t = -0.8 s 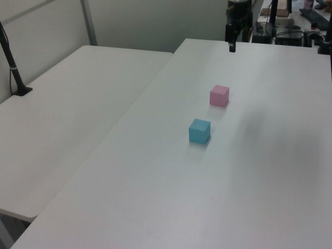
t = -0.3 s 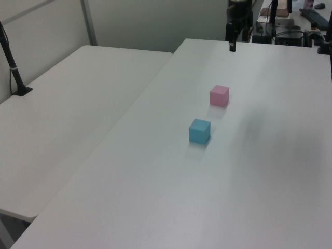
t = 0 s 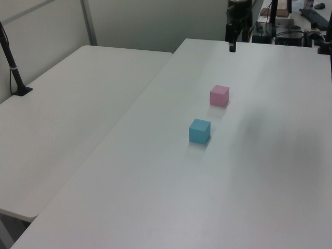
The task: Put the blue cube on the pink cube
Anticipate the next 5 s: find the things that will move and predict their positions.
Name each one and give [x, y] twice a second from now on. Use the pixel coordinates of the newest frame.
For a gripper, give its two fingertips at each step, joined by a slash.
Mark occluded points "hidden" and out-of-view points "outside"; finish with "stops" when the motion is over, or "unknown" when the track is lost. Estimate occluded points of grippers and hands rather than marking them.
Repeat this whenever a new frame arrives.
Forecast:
blue cube: [200, 131] [200, 131] [200, 131] [200, 131] [205, 106] [215, 82] [222, 76] [222, 82] [219, 84] [217, 84] [215, 84]
gripper: [245, 42]/[233, 52] [230, 58]/[221, 69] [208, 103]/[200, 117] [206, 126]/[197, 141] [203, 114]/[197, 123] [222, 73]/[217, 80] [228, 73]/[222, 81] [228, 79]/[223, 86] [225, 82]/[218, 89] [223, 82]/[216, 88] [222, 79]/[211, 88]

